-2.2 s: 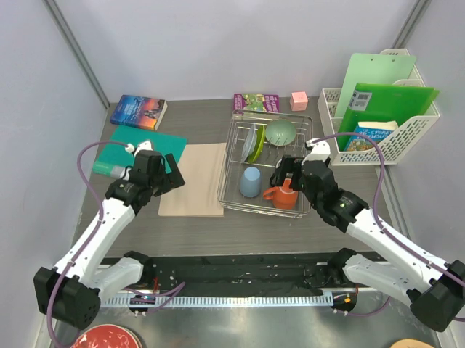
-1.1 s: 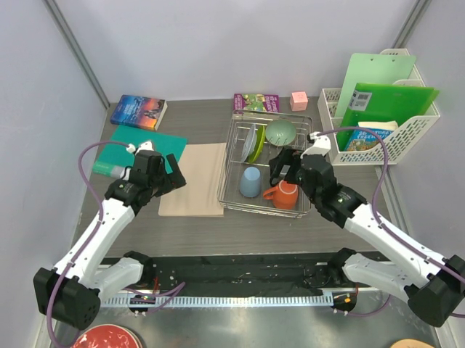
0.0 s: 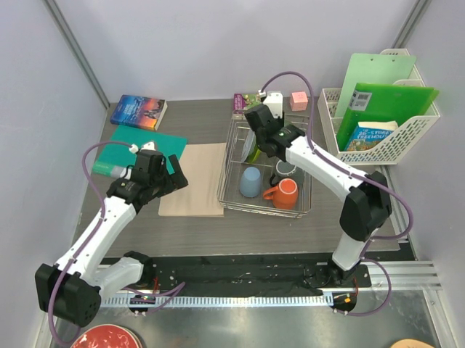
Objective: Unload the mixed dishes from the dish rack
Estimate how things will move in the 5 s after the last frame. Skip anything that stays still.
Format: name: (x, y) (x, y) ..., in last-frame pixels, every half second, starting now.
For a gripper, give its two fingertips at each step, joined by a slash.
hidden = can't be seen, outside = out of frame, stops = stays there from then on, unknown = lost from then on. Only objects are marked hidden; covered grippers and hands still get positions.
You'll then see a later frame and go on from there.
lime green plate: (256, 144) (256, 144) (256, 144) hidden hidden hidden (257, 135) (230, 154) (213, 165) (204, 158) (180, 150)
robot's left gripper: (162, 190)/(186, 180) (162, 190)/(186, 181) (162, 191)/(186, 181) (162, 191)/(186, 182) (163, 192)/(187, 182) (163, 192)/(187, 182) (160, 184)/(183, 173) (182, 166)/(200, 161) (193, 165)/(203, 162) (196, 162)/(197, 162) (151, 144)/(151, 143)
robot's right gripper: (266, 133)/(276, 133) (262, 138)/(272, 138) (258, 144)/(267, 144) (262, 144)/(264, 144) (264, 140)/(266, 140) (272, 128)/(275, 128) (268, 137)/(270, 137) (236, 160)/(237, 160) (221, 167)/(222, 167) (220, 168)/(235, 168) (257, 157)/(280, 155)

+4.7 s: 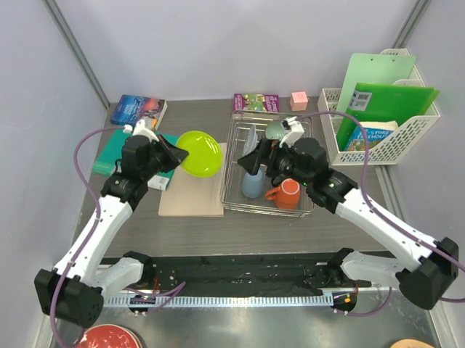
lime green plate: (199, 154) (161, 146) (146, 142) (150, 146) stops
pale blue plate: (249, 143) (249, 143) (249, 143) (249, 143) (249, 143) (250, 143) (251, 144) (253, 144) (255, 141) (259, 138) (248, 151)
blue cup: (252, 183) (252, 183) (252, 183) (252, 183) (252, 183) (255, 183) (257, 184) (260, 185) stops
orange mug: (286, 194) (286, 194) (286, 194) (286, 194) (286, 194) (288, 193) (291, 193) (294, 193) stops
robot's left gripper: (185, 152)/(185, 152) (140, 150)/(141, 150) (134, 148)/(136, 145) (124, 152)/(134, 134) (168, 165)/(186, 149) (165, 180)/(183, 165) (166, 187)/(184, 172) (166, 187)/(184, 173) (167, 187)/(184, 173) (168, 188)/(186, 174) (184, 170)/(199, 157)
robot's right gripper: (239, 161)/(259, 159) (264, 164)/(288, 162) (271, 168)/(296, 166) (270, 168)/(295, 167) (262, 155)/(288, 155) (245, 135)/(265, 134) (255, 142)/(258, 142) (259, 142)/(261, 141) (260, 134)/(262, 134) (271, 125)/(274, 125) (259, 149)/(262, 149)

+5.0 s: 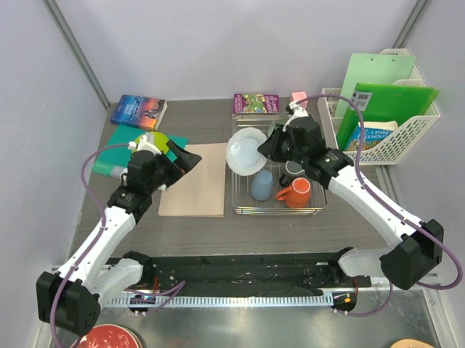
pale blue plate: (247, 152) (230, 157) (223, 162) (204, 160) (190, 152) (194, 147) (197, 151) (196, 155) stops
blue cup: (262, 185) (262, 185) (262, 185) (262, 185) (262, 185) (262, 185) (262, 185) (262, 185) (262, 185) (262, 185) (255, 179)
robot's left gripper: (184, 170)/(200, 157) (204, 160)/(215, 150) (215, 157)/(217, 154) (205, 161)/(206, 160) (175, 151)/(175, 150) (188, 143)/(189, 142) (185, 155)/(191, 146) (170, 157)/(181, 146) (176, 171)/(189, 162) (173, 185)/(186, 176) (173, 190)/(186, 181)
robot's right gripper: (259, 149)/(262, 149) (241, 157)/(243, 157) (235, 160)/(236, 160) (237, 155)/(254, 158) (253, 164)/(272, 166) (256, 168)/(276, 169) (257, 168)/(278, 169) (262, 170)/(284, 171) (260, 173)/(284, 172) (256, 182)/(279, 179) (253, 179)/(269, 177)

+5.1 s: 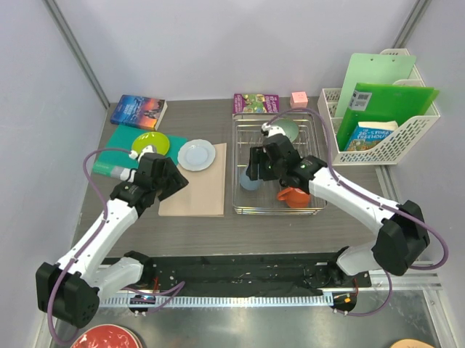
blue cup: (252, 176) (243, 156) (227, 164) (215, 165) (207, 163) (193, 153) (187, 148) (191, 148) stops
robot's left gripper: (173, 189)/(186, 181) (186, 184)/(198, 176) (204, 166)/(210, 161) (208, 166)/(210, 164) (203, 153)/(204, 152) (193, 134)/(194, 133) (198, 145)/(199, 145) (200, 146)/(204, 145) (192, 137)/(207, 132) (166, 141)/(187, 130) (161, 165)/(184, 152)
robot's right gripper: (250, 172)/(266, 170) (245, 155)/(261, 154) (231, 160)/(243, 161) (220, 162)/(230, 163) (239, 164)/(260, 168) (258, 165)/(280, 169) (261, 169)/(284, 172) (260, 172)/(283, 175) (261, 172)/(284, 175) (281, 177)/(307, 180) (286, 173)/(313, 177)

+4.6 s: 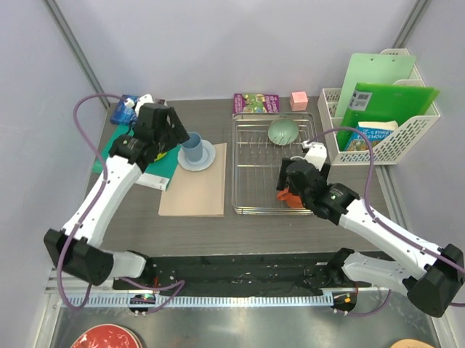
orange mug: (296, 193) (296, 193) (296, 193) (296, 193) (296, 193) (296, 193) (295, 193) (293, 193) (281, 189) (268, 185) (259, 177)
robot's left gripper: (164, 145)/(185, 134) (161, 169)/(184, 155) (162, 179)/(183, 165) (165, 183)/(185, 171) (171, 191)/(190, 179) (175, 193)/(194, 181) (175, 195)/(194, 182) (175, 195)/(194, 183) (176, 195)/(194, 183) (182, 184)/(198, 173) (204, 171)/(213, 161)
robot's right gripper: (282, 178)/(309, 181) (284, 171)/(312, 175) (289, 135)/(313, 141) (288, 143)/(313, 149) (284, 170)/(310, 175) (287, 186)/(313, 191) (288, 185)/(310, 189) (288, 187)/(309, 191) (280, 178)/(302, 181) (266, 175)/(286, 178) (261, 169)/(273, 177)

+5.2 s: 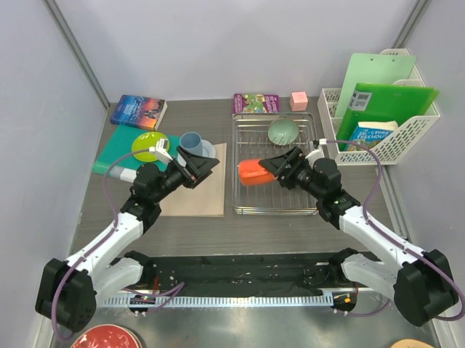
orange mug: (256, 172) (249, 162) (248, 158) (248, 161) (247, 164) (246, 166) (238, 168) (217, 166) (195, 164) (201, 180) (198, 185)
robot's left gripper: (211, 170)/(217, 160) (226, 172)/(233, 168) (223, 169)/(233, 169) (228, 165)/(239, 168) (242, 174)/(246, 176) (244, 175)/(245, 176) (245, 174)/(246, 174) (224, 173)/(224, 173) (200, 160)/(201, 160) (210, 177)/(211, 177) (206, 182)/(208, 182)
robot's right gripper: (261, 162)/(270, 171) (256, 153)/(257, 164) (255, 149)/(252, 159) (254, 152)/(250, 162) (254, 153)/(250, 164) (252, 155)/(248, 166) (253, 158)/(252, 170) (268, 157)/(283, 165) (278, 170)/(299, 180) stops

